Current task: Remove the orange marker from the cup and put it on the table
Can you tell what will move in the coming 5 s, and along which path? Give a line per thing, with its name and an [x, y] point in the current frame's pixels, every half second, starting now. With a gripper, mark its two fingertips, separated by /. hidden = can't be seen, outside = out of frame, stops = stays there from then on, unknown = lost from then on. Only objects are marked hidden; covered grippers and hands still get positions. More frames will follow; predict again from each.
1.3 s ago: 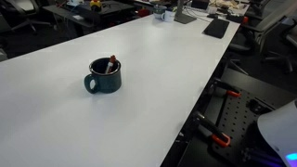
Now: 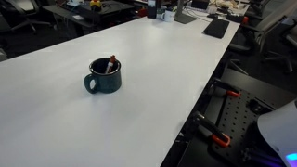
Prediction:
orange marker: [108, 69] [108, 69] [108, 69] [108, 69] [108, 69] [108, 69] [108, 69] [109, 69] [110, 69] [104, 60] [85, 10]
gripper: [156, 7]/[151, 17] [144, 25]/[144, 36] [136, 33]/[137, 44] [112, 51]/[118, 64] [101, 52]/[109, 66] [96, 49]/[102, 58] [101, 54]/[106, 62] [108, 59]/[111, 66] [113, 64]/[114, 66] [109, 54]/[110, 56] outside

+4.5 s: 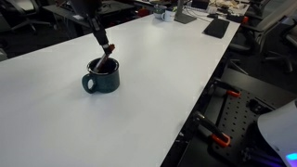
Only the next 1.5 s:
orange marker: [103, 59] [83, 6] [97, 27] [112, 52]
gripper: [108, 52]/[109, 54] outside [110, 30]/[108, 31] [119, 53]/[116, 54]

